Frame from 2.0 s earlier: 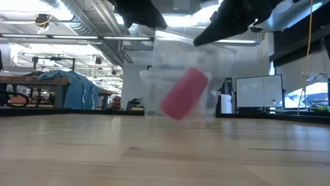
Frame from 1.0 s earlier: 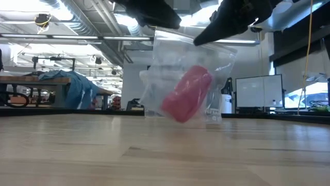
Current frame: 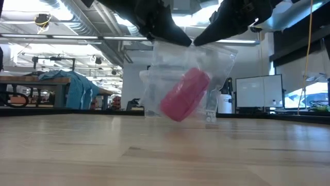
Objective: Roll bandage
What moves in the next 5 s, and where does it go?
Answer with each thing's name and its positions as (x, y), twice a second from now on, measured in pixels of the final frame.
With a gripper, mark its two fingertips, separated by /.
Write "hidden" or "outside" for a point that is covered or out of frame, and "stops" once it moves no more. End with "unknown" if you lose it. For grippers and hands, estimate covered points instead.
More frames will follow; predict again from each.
pink bandage roll: (185, 95) (189, 91) (193, 87) (196, 84) (194, 84) (212, 80) (213, 80) (201, 82) (208, 88) (207, 89) (211, 90)
clear zip bag: (188, 80) (191, 78) (194, 76) (197, 74) (196, 74) (207, 71) (212, 70) (203, 71) (208, 73) (209, 77) (210, 78)
robot's left gripper: (190, 44)/(190, 44) (189, 45)/(189, 45) (193, 39)/(193, 39) (196, 32)/(196, 32) (196, 32)/(196, 32) (196, 33)/(196, 33) (198, 28)/(198, 28) (192, 40)/(194, 38) (197, 28)/(201, 21) (206, 36)/(211, 31) (207, 36)/(207, 36)
robot's right gripper: (195, 44)/(194, 44) (206, 23)/(204, 26) (207, 24)/(203, 29) (202, 29)/(199, 33) (200, 33)/(199, 33) (205, 28)/(204, 29) (214, 27)/(213, 27) (212, 37)/(212, 37) stops

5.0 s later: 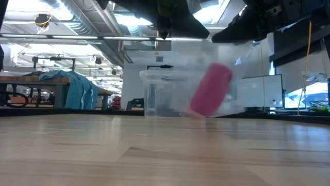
pink bandage roll: (211, 90) (213, 91) (214, 92) (214, 92) (222, 89) (223, 92) (216, 98) (210, 108) (206, 115) stops
clear zip bag: (210, 78) (212, 79) (213, 80) (212, 79) (217, 77) (215, 79) (211, 84) (208, 102) (206, 114) stops
robot's left gripper: (207, 36)/(207, 36) (205, 39)/(205, 39) (205, 39)/(205, 39) (205, 39)/(205, 39) (203, 42)/(203, 42) (195, 52)/(195, 52) (195, 46)/(198, 45) (155, 42)/(159, 39) (144, 58)/(151, 57) (136, 69)/(143, 65) (142, 82)/(148, 77)
robot's right gripper: (213, 39)/(212, 39) (216, 28)/(213, 32) (208, 41)/(206, 43) (207, 42)/(206, 42) (218, 37)/(217, 38) (237, 39)/(236, 40) (234, 46)/(230, 50) (223, 52)/(224, 52) (213, 50)/(218, 52) (207, 68)/(211, 75) (204, 71)/(208, 78)

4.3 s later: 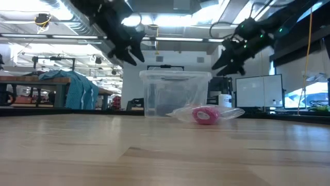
clear plastic bin: (175, 95) (176, 93) (176, 92) (179, 93) (183, 93) (187, 94) (192, 93) (194, 93) stops
clear lid with black handle: (176, 74) (177, 73) (178, 72) (180, 71) (184, 71) (187, 70) (192, 70) stops
orange bandage roll: (194, 111) (194, 111) (194, 110) hidden hidden hidden (210, 110) (210, 110) (210, 109) (211, 107) (212, 106)
robot's left gripper: (136, 65)/(143, 62) (139, 81)/(146, 76) (143, 81)/(149, 75) (147, 71)/(152, 65) (142, 80)/(148, 75) (145, 80)/(152, 75) (151, 75)/(157, 70) (149, 75)/(155, 71) (148, 76)/(154, 71) (155, 75)/(162, 69) (155, 75)/(161, 69)
robot's right gripper: (212, 66)/(217, 72) (204, 72)/(209, 79) (201, 71)/(205, 78) (199, 60)/(203, 68) (208, 73)/(213, 77) (207, 66)/(211, 72) (205, 50)/(207, 59) (211, 55)/(214, 61) (217, 72)/(221, 77) (217, 72)/(222, 78) (213, 62)/(218, 70)

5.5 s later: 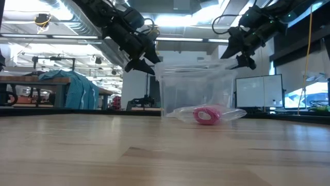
clear plastic bin: (197, 94) (198, 94) (199, 94) (199, 94) (200, 94) (204, 95) (211, 96) (216, 97) stops
clear lid with black handle: (196, 67) (193, 66) (190, 64) (189, 65) (190, 66) (192, 67) (196, 67) (199, 67) (194, 58) (180, 49) (164, 59)
orange bandage roll: (214, 111) (215, 111) (216, 111) (217, 111) (218, 111) (221, 111) (227, 111) (231, 111) stops
robot's left gripper: (156, 74)/(162, 68) (154, 76)/(160, 69) (153, 76)/(159, 71) (155, 75)/(161, 69) (154, 76)/(160, 71) (155, 75)/(161, 70) (161, 69)/(167, 63) (162, 69)/(167, 63) (148, 39)/(153, 33) (145, 32)/(149, 24) (140, 37)/(144, 29)
robot's right gripper: (218, 58)/(223, 66) (216, 50)/(219, 60) (214, 50)/(218, 59) (216, 55)/(221, 64) (213, 54)/(217, 63) (213, 55)/(218, 64) (209, 53)/(211, 59) (208, 56)/(209, 56) (208, 41)/(208, 42) (191, 33)/(191, 34) (171, 53)/(172, 53)

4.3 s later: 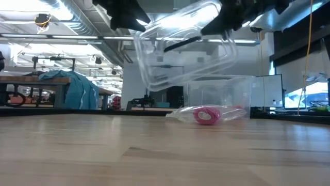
clear zip bag: (207, 114) (208, 114) (209, 114) (210, 114) (210, 114) (211, 114) (213, 113) stops
clear lid with black handle: (186, 45) (171, 55) (155, 64) (140, 74) (140, 74) (135, 107) (127, 117) (125, 119) (126, 119) (128, 118) (132, 118)
robot's left gripper: (146, 31)/(150, 24) (142, 34)/(146, 26) (131, 36)/(136, 29) (125, 39)/(131, 33) (129, 33)/(134, 25) (129, 32)/(134, 25) (129, 33)/(133, 25) (129, 33)/(133, 26) (131, 42)/(135, 36) stops
robot's right gripper: (202, 29)/(201, 30) (173, 48)/(174, 47) (173, 61)/(175, 60) (172, 52)/(174, 52) (174, 40)/(176, 42) (176, 19)/(176, 24) (235, 33)/(225, 36) (240, 85)/(233, 79) (220, 91)/(211, 81) (223, 108)/(218, 99) (226, 106)/(226, 106)

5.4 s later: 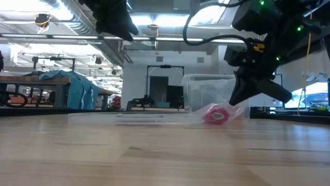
pink bandage roll: (216, 115) (217, 115) (217, 115) (217, 115) (218, 115) (228, 90) (242, 52) (241, 38) (243, 36) (234, 43) (188, 62)
clear zip bag: (218, 113) (217, 113) (217, 113) (217, 113) (218, 114) (224, 93) (238, 60) (238, 44) (238, 42) (230, 46) (187, 60)
robot's left gripper: (132, 41)/(137, 35) (132, 41)/(137, 35) (132, 41)/(137, 35) (132, 41)/(137, 35) (133, 41)/(137, 35) (138, 40)/(142, 33) (177, 54)/(180, 43) (196, 60)/(199, 48) (201, 48)/(202, 38) (197, 42)/(197, 41) (169, 33)/(169, 33)
robot's right gripper: (230, 104)/(230, 104) (234, 80)/(234, 80) (244, 72)/(243, 71) (249, 99)/(242, 89) (236, 112)/(234, 108) (235, 62)/(235, 62) (238, 18)/(238, 18) (239, 4)/(239, 4) (239, 3)/(239, 3) (240, 5)/(240, 5) (241, 17)/(238, 18)

